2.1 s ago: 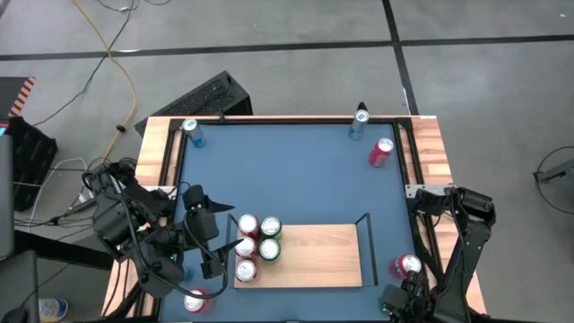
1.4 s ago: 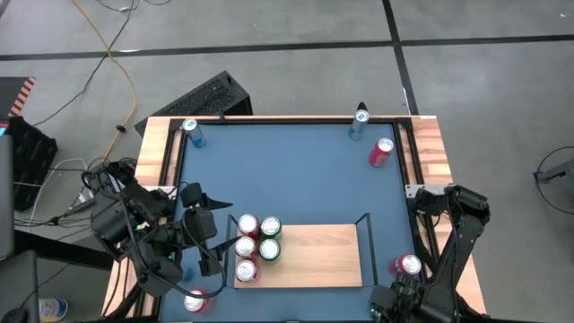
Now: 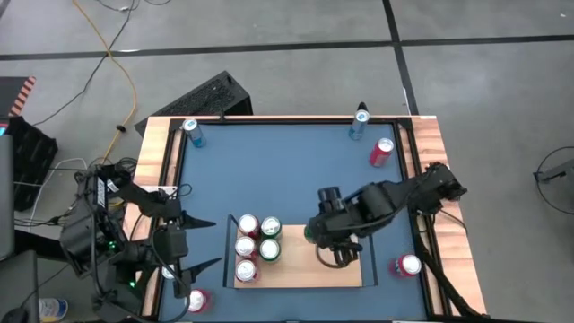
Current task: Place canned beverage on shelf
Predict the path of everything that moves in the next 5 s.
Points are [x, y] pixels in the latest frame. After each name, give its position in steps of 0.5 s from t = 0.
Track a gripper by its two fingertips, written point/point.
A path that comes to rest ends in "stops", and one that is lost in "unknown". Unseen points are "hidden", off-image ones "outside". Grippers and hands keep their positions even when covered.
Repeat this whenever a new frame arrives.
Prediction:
green soda can: [317, 232] [313, 253] hidden hidden hidden hidden hidden hidden hidden hidden [311, 256]
robot's right gripper: [325, 240]/[320, 220] [325, 264]/[313, 248] [328, 272]/[314, 258] [328, 274]/[310, 253] [320, 277]/[315, 249] [316, 272]/[325, 246] [317, 270]/[326, 245] [313, 270]/[320, 244] [315, 268]/[320, 249] [308, 263]/[311, 252] [309, 280]/[309, 262]

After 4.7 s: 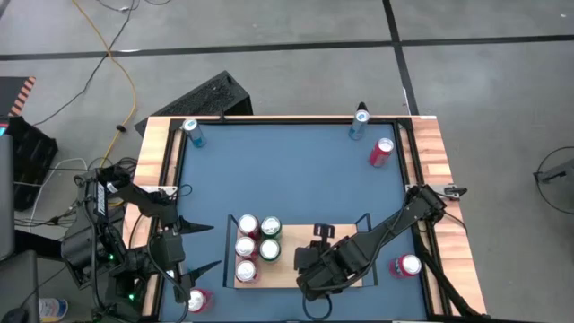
green soda can: hidden [311, 256] hidden hidden hidden hidden hidden [284, 281] [283, 278] [281, 276] hidden
robot's right gripper: [308, 263]/[309, 252] [317, 275]/[318, 251] [315, 266]/[315, 237] [313, 271]/[313, 243] [311, 267]/[312, 248] [305, 274]/[305, 257] [298, 277]/[298, 259] [290, 284]/[290, 265] [286, 288]/[286, 269] [282, 288]/[281, 269] [290, 284]/[289, 266]

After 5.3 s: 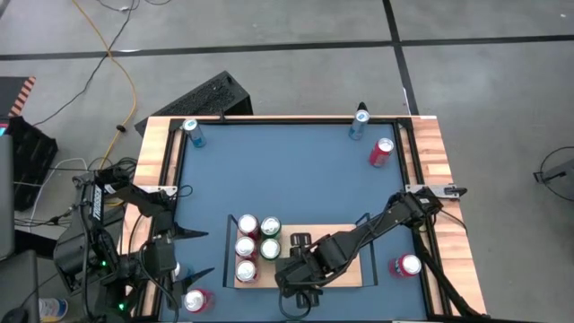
robot's left gripper: [211, 237]/[215, 271] [212, 236]/[217, 269] [213, 235]/[217, 268] [213, 235]/[217, 268] [213, 235]/[217, 268] [212, 234]/[217, 267] [212, 226]/[219, 259] [218, 211]/[230, 241] [223, 206]/[236, 235] [222, 205]/[234, 234] [221, 208]/[232, 238]
robot's right gripper: [294, 283]/[292, 264] [295, 282]/[293, 263] [295, 279]/[292, 261] [295, 283]/[292, 260] [291, 279]/[290, 256] [306, 274]/[308, 261] [312, 268]/[312, 268] [319, 260]/[319, 260] [310, 261]/[310, 261] [305, 265]/[305, 265] [296, 268]/[296, 268]

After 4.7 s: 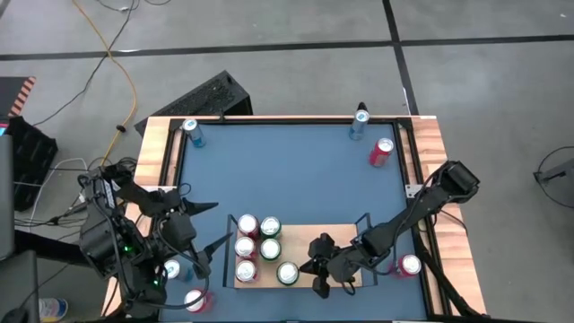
green soda can: [287, 274] [285, 274] [284, 275] [284, 275] [283, 275] [282, 275] [277, 275] [273, 275] stops
robot's left gripper: [222, 207]/[234, 236] [221, 209]/[232, 238] [220, 211]/[231, 241] [218, 212]/[228, 242] [216, 212]/[226, 242] [214, 212]/[224, 243] [213, 212]/[222, 242] [213, 211]/[221, 242] [211, 216]/[219, 247] [209, 220]/[216, 251] [216, 212]/[226, 241]
robot's right gripper: [300, 270]/[300, 270] [299, 269]/[299, 269] [300, 272]/[300, 272] [295, 268]/[295, 268] [304, 273]/[304, 273] [295, 279]/[295, 279] [286, 272]/[286, 272] [289, 282]/[289, 282] [273, 290]/[273, 290] [295, 286]/[295, 286] [320, 213]/[320, 212]

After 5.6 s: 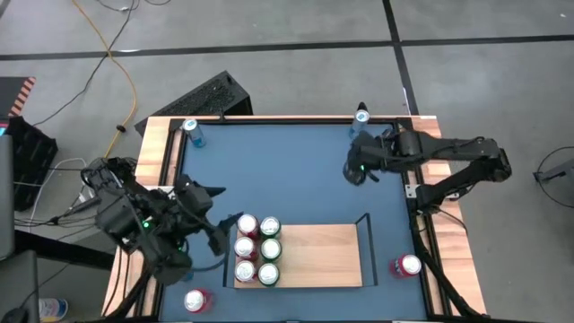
robot's left gripper: [229, 191]/[244, 215] [233, 176]/[249, 197] [214, 139]/[229, 161] [194, 122]/[207, 144] [196, 113]/[212, 134] [201, 113]/[217, 134] stops
robot's right gripper: [355, 160]/[367, 148] [359, 124]/[373, 115] [367, 104]/[383, 100] [376, 134]/[391, 129] [374, 144]/[387, 139] [380, 142]/[394, 136] [376, 141]/[396, 138] [378, 139]/[398, 143] [373, 147]/[392, 152] [373, 144]/[389, 151] [367, 149]/[382, 151]

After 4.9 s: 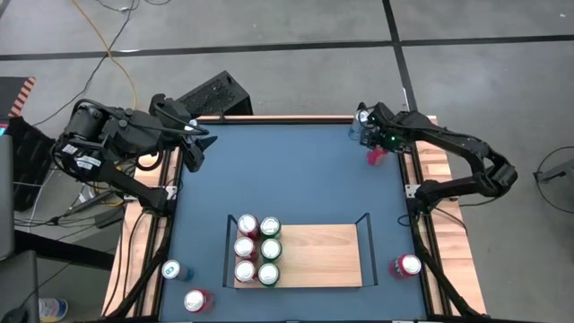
red soda can: [378, 152] [361, 156] [343, 159] [330, 177] [318, 199] [306, 215] [301, 225] [295, 230] stops
robot's right gripper: [370, 147]/[385, 151] [356, 153]/[370, 151] [340, 161]/[348, 150] [334, 185]/[331, 168] [334, 204]/[321, 190] [318, 219]/[303, 207] [310, 231]/[297, 217] [302, 236]/[289, 223] [306, 233]/[290, 222] stops

